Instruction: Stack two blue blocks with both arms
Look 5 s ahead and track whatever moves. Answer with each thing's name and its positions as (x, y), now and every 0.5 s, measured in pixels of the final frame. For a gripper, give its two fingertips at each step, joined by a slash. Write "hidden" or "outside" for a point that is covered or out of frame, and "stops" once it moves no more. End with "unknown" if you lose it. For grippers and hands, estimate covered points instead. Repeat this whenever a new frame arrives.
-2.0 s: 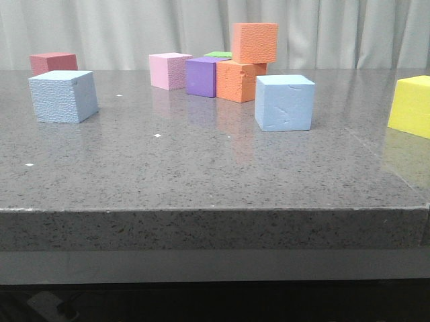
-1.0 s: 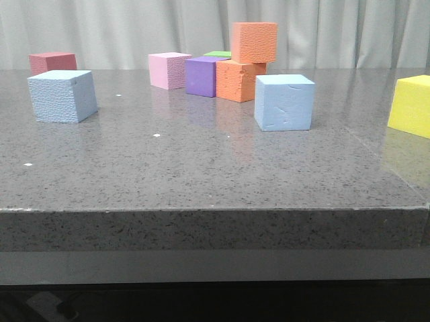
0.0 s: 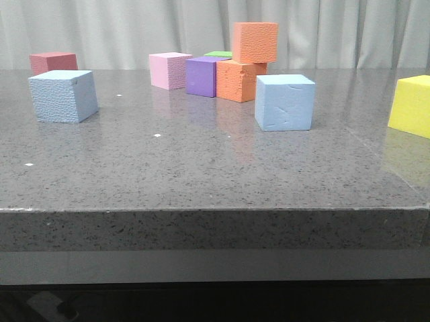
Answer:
light blue foam block: (284, 103) (284, 103) (284, 103) (284, 103) (284, 103) (284, 103) (284, 103) (284, 103) (282, 102) (229, 75) (195, 92)
robot's right gripper: outside outside outside outside outside outside (270, 18)/(324, 17) (262, 56)/(309, 59) (258, 88)/(297, 90) (205, 53)/(245, 58) (164, 91)/(205, 94)

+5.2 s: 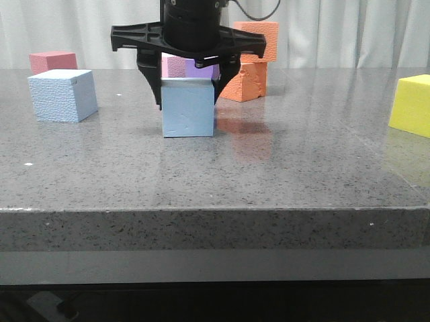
light blue foam block: (64, 96) (64, 96) (64, 96) (64, 96) (64, 96) (64, 96) (64, 96) (64, 96) (64, 96) (65, 95) (70, 86)
robot's left gripper: outside outside outside outside outside outside outside outside (19, 30)/(67, 32) (37, 97)/(81, 98) (54, 89)/(84, 89)
robot's right gripper: (164, 92)/(206, 95) (163, 35)/(211, 41) outside outside outside stops

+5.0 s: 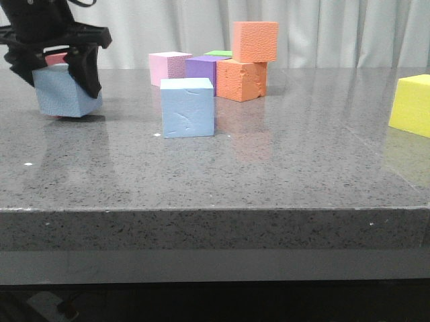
light blue foam block: (67, 91) (112, 12) (181, 18) (184, 36) (183, 42) (182, 49) (184, 59) stops
robot's left gripper: (53, 91)/(84, 92) (99, 15)/(118, 15) (181, 8)/(185, 16) (181, 26)/(184, 36) (179, 42)/(181, 52) (178, 44)/(180, 54) (178, 41)/(181, 55) outside/(179, 5) outside outside outside

